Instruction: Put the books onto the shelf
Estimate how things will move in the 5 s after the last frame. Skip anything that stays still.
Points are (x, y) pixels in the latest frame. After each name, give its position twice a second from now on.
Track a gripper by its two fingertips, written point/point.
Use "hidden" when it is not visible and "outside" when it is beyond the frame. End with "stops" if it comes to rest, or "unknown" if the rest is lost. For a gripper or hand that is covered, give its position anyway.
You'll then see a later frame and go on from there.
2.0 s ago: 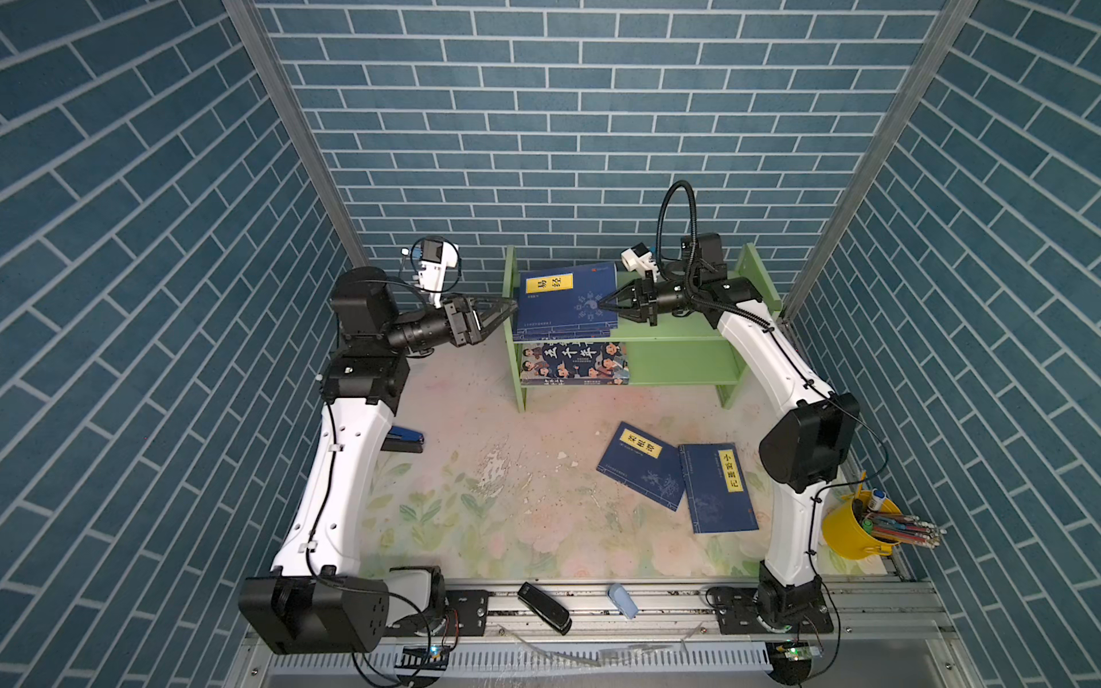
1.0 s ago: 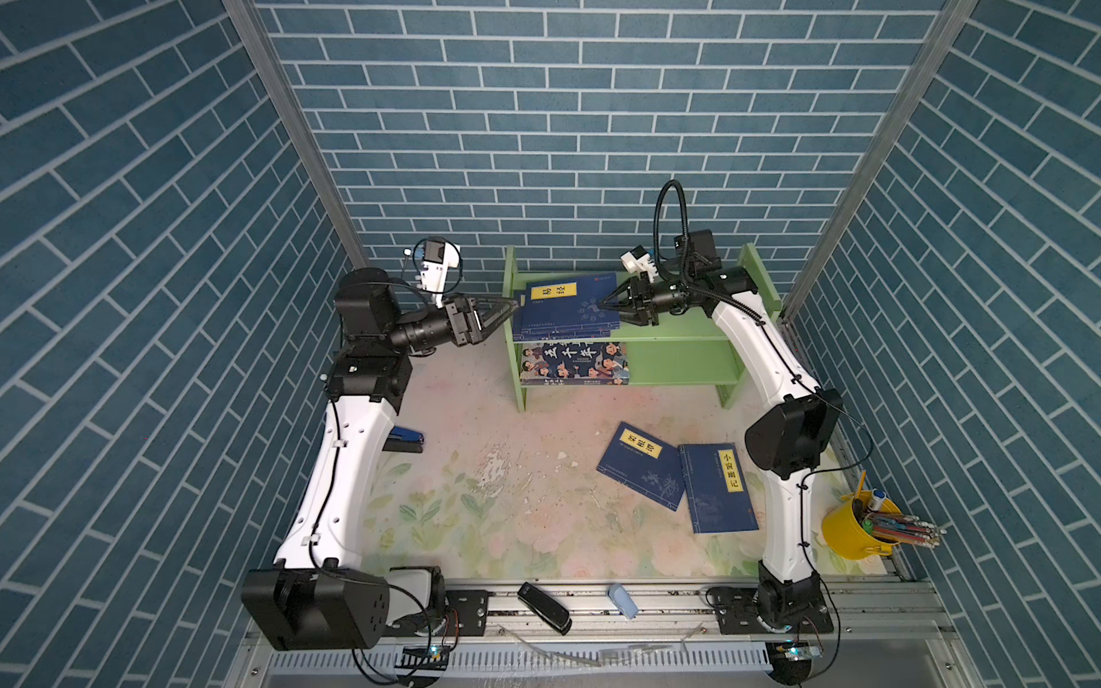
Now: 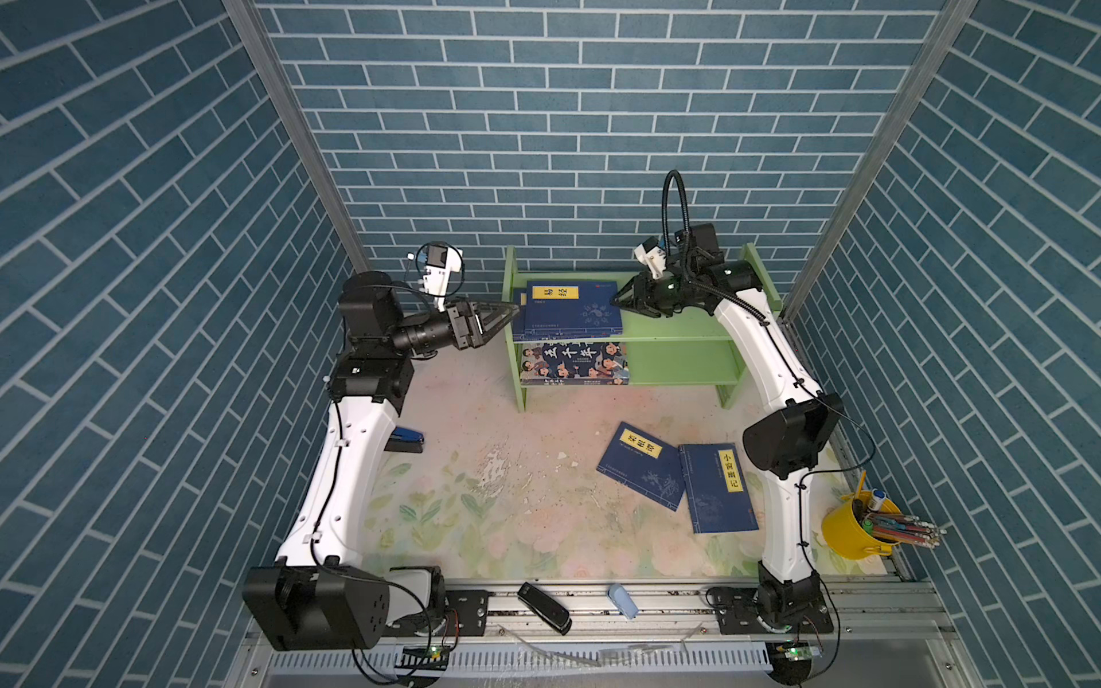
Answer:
robot's left gripper: (505, 304)/(518, 307) (505, 307)/(518, 310) (486, 315)/(511, 322) (490, 338)/(517, 352) (503, 341)/(529, 356) (497, 335)/(525, 349) stops

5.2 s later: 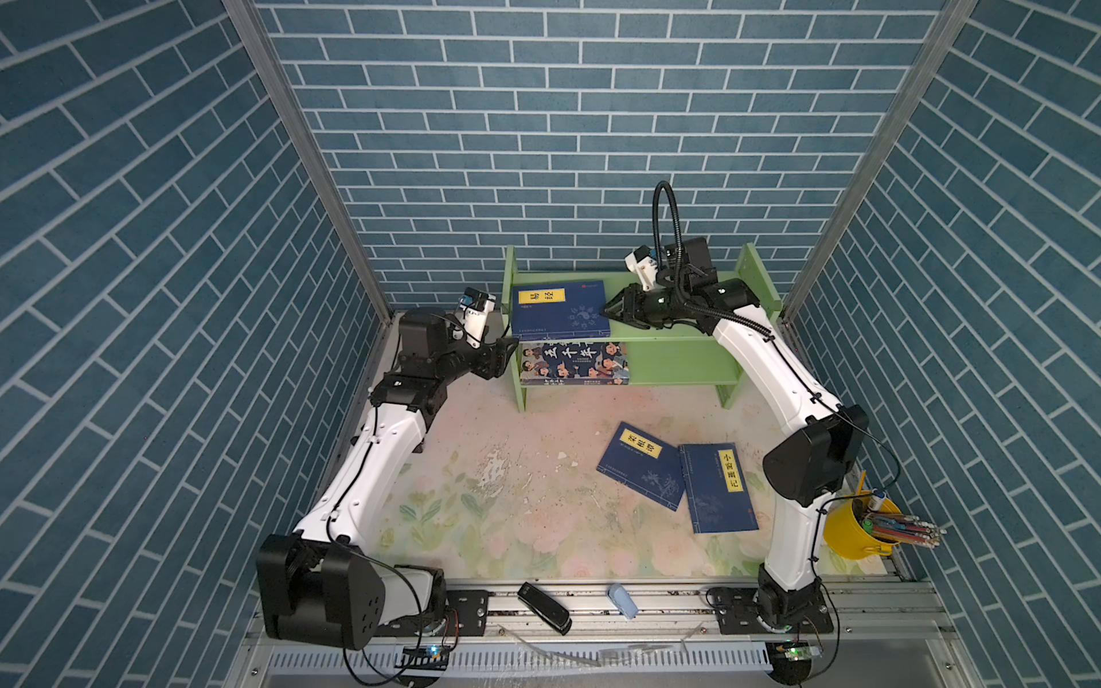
robot's left gripper: (489, 329)/(517, 341) (490, 329)/(517, 340) (490, 330)/(517, 341) (490, 330)/(517, 341) (490, 330)/(517, 341) (489, 329)/(516, 339) (487, 335)/(516, 346) (475, 327)/(508, 338) (456, 310)/(492, 308) stops
robot's right gripper: (600, 312)/(608, 314) (600, 312)/(611, 316) (617, 323)/(619, 323) (595, 337)/(596, 337) (593, 337)/(593, 338) (591, 335)/(594, 336) (606, 323)/(614, 325) (617, 302)/(626, 309) (610, 304)/(618, 312) (601, 315)/(609, 325) (601, 316)/(609, 326)

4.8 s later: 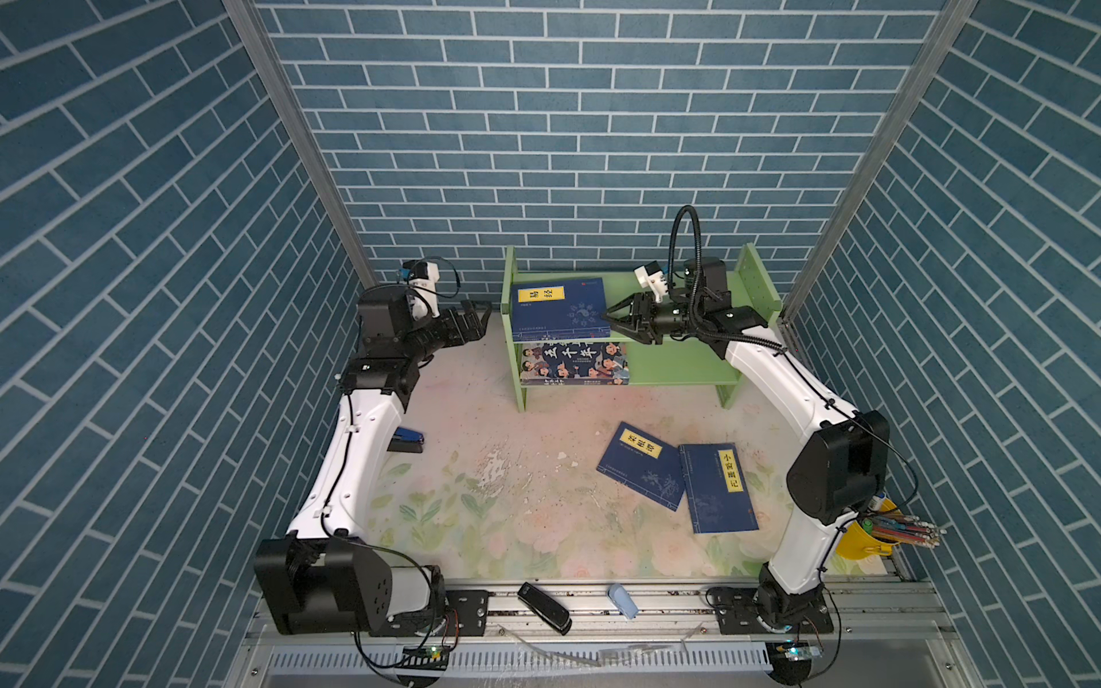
robot's left gripper: (453, 311)/(490, 305) (455, 315)/(491, 306) (457, 322)/(491, 310) (458, 324)/(492, 311) (460, 324)/(494, 311) (461, 323)/(494, 311) (457, 330)/(497, 337) (478, 332)/(512, 345) stops
robot's right gripper: (601, 316)/(609, 326) (600, 316)/(608, 326) (600, 317)/(608, 326) (600, 319)/(608, 329) (600, 321)/(608, 331) (601, 322)/(609, 331) (614, 310)/(623, 319) (634, 304)/(644, 312) stops

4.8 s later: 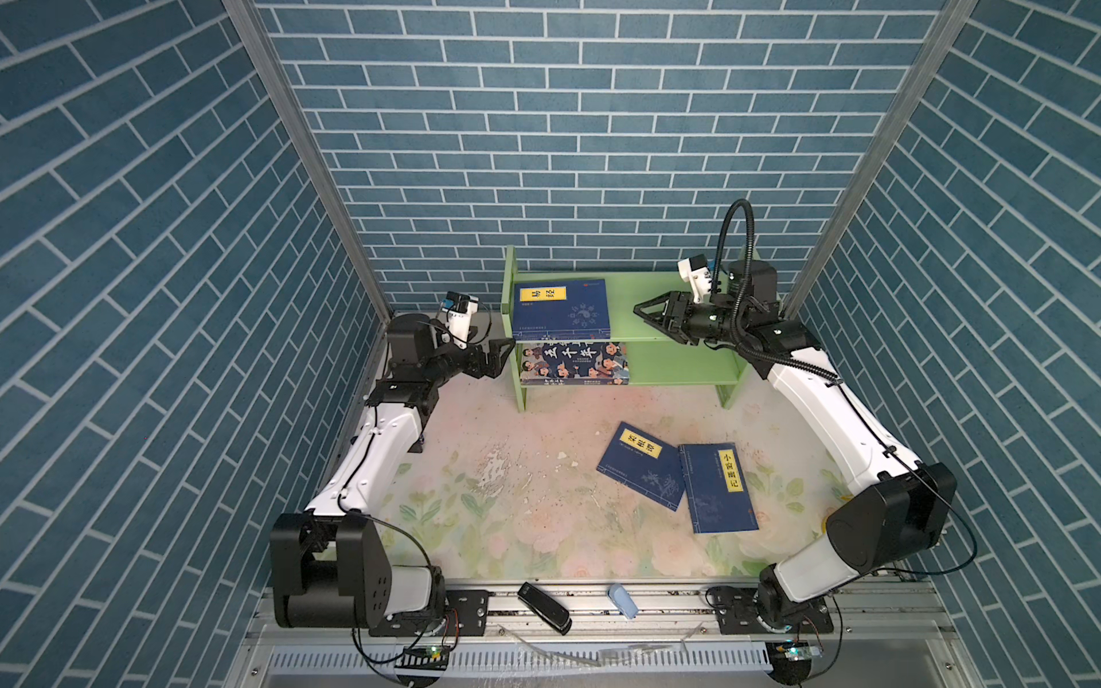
blue book with long yellow label: (717, 487) (717, 487) (717, 487) (717, 487) (717, 487) (714, 487) (694, 489) (674, 491) (663, 494) (656, 496) (651, 499)
robot's left gripper: (478, 329)/(513, 341) (476, 345)/(512, 359) (510, 389)/(537, 398) (534, 411)/(558, 422) (537, 416)/(561, 425) (535, 419)/(560, 427) (547, 436)/(571, 440) (574, 453)/(596, 456) (580, 473)/(602, 475) (584, 488)/(607, 490) (585, 491)/(608, 493)
robot's right gripper: (637, 309)/(646, 317) (657, 324)/(669, 330) (683, 440)/(703, 448) (727, 446)/(753, 463) (738, 457)/(760, 480) (724, 462)/(745, 483) (708, 472)/(724, 488) (690, 478)/(700, 488) (673, 489)/(683, 496) (679, 495)/(690, 504) (670, 506)/(680, 514)

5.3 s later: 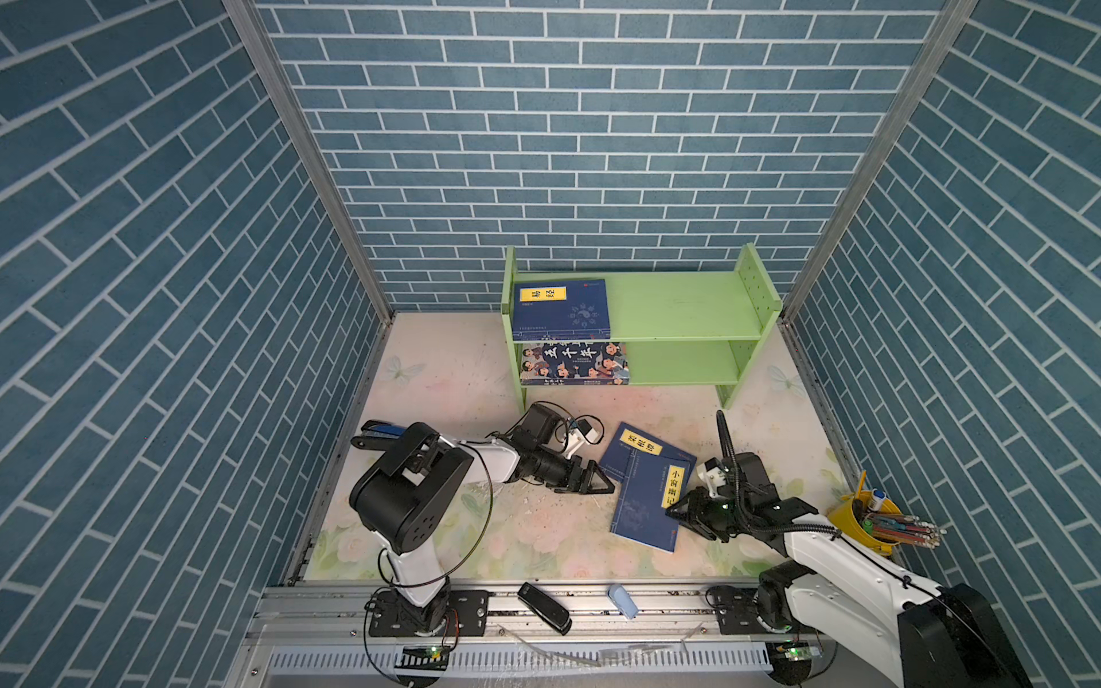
blue book with long yellow label: (649, 501) (643, 500) (638, 497) (637, 488) (632, 475) (624, 466) (618, 462) (612, 448) (593, 394) (568, 315) (572, 290)
robot's left gripper: (592, 490)/(613, 490) (609, 503)/(627, 504) (608, 504)/(625, 504) (601, 500)/(620, 503) (571, 459)/(590, 470) (587, 450)/(598, 452) (601, 442)/(602, 442) (600, 431)/(601, 432) (585, 389)/(587, 393) (537, 287)/(539, 287) (537, 282)/(537, 281)
robot's right gripper: (667, 513)/(676, 520) (657, 511)/(665, 517) (652, 510)/(656, 513) (653, 503)/(655, 505) (651, 488)/(653, 489) (645, 478)/(647, 478) (640, 476)/(642, 477) (648, 441)/(663, 440) (669, 397)/(685, 392) (658, 382)/(661, 374) (630, 366)/(629, 360)

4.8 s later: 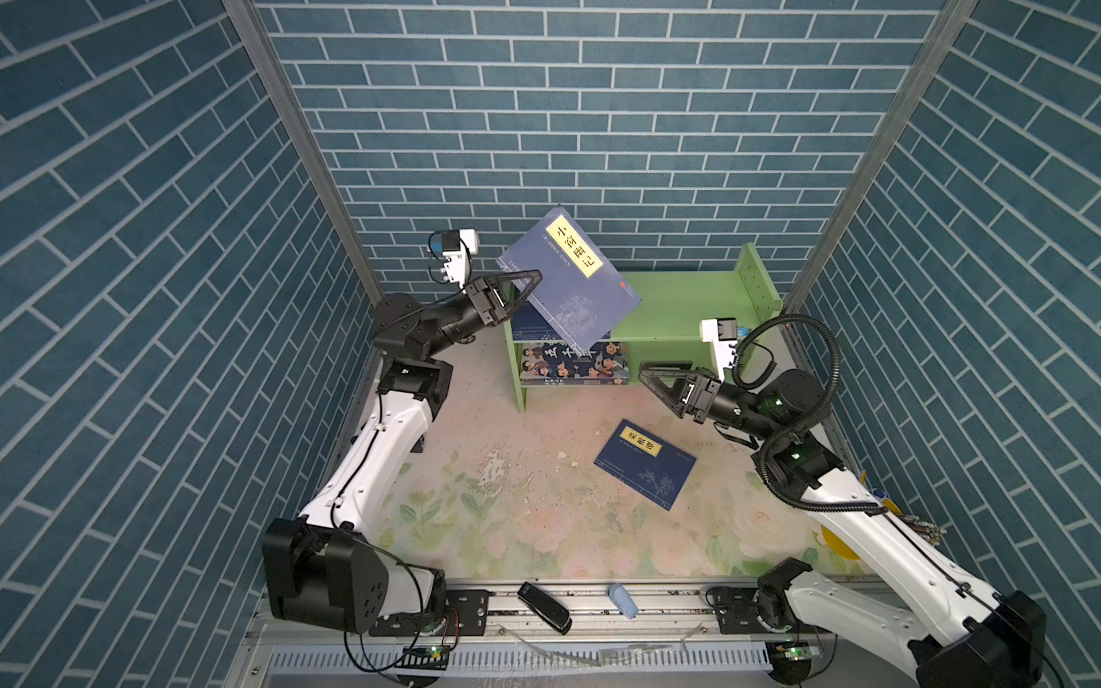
blue book with long yellow label: (569, 280) (579, 306) (594, 312) (614, 318) (617, 354) (615, 361) (607, 341) (597, 319) (593, 311) (591, 304) (590, 287)
robot's left gripper: (538, 275)/(538, 274) (555, 301)/(555, 300) (561, 304)/(561, 303) (555, 331)/(564, 331) (560, 356)/(567, 361) (567, 366)/(568, 368) (567, 357)/(568, 357) (557, 328)/(558, 328) (555, 325)/(557, 325) (554, 325)/(555, 325) (511, 313)/(522, 311)
robot's right gripper: (642, 372)/(641, 365) (614, 354)/(611, 350) (612, 343)/(612, 343) (628, 342)/(628, 341) (650, 382)/(649, 381) (648, 381)/(647, 381) (648, 366)/(647, 365) (648, 351)/(647, 351) (640, 346)/(638, 347) (635, 341)/(634, 341) (637, 317)/(637, 318)

